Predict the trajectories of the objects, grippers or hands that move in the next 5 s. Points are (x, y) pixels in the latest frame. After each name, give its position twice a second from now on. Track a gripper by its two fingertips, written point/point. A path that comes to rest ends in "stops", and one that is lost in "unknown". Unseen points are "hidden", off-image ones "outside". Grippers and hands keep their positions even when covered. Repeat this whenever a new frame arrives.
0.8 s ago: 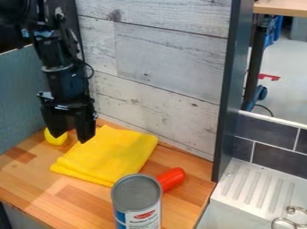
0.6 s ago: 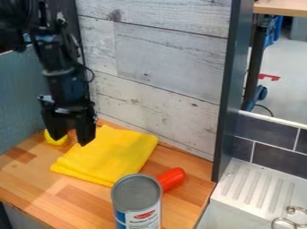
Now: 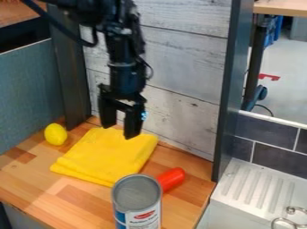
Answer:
red toy sausage: (162, 184) (162, 184) (162, 184) (162, 184) (159, 183) (159, 183) (137, 159) (86, 153) (34, 148) (14, 154) (13, 168)
black robot gripper: (107, 128)/(130, 139) (132, 147)/(152, 160) (149, 162)/(169, 176) (154, 173)/(174, 187) (154, 178)/(171, 191) (155, 180)/(169, 193) (141, 150)/(155, 161) (89, 144)/(105, 153) (38, 138)/(55, 146) (14, 146)/(32, 153) (10, 161)/(29, 165)

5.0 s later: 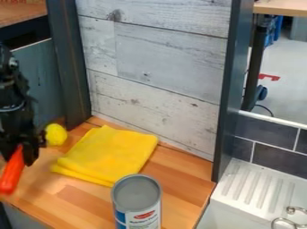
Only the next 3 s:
red toy sausage: (13, 168) (6, 175) (5, 179) (5, 177) (7, 175) (10, 173) (12, 172)
black robot gripper: (10, 161)/(29, 165) (2, 168)/(21, 173) (0, 172)/(19, 176) (0, 169)/(18, 174) (0, 169)/(22, 173) (0, 164)/(24, 169) (0, 150)/(16, 154)

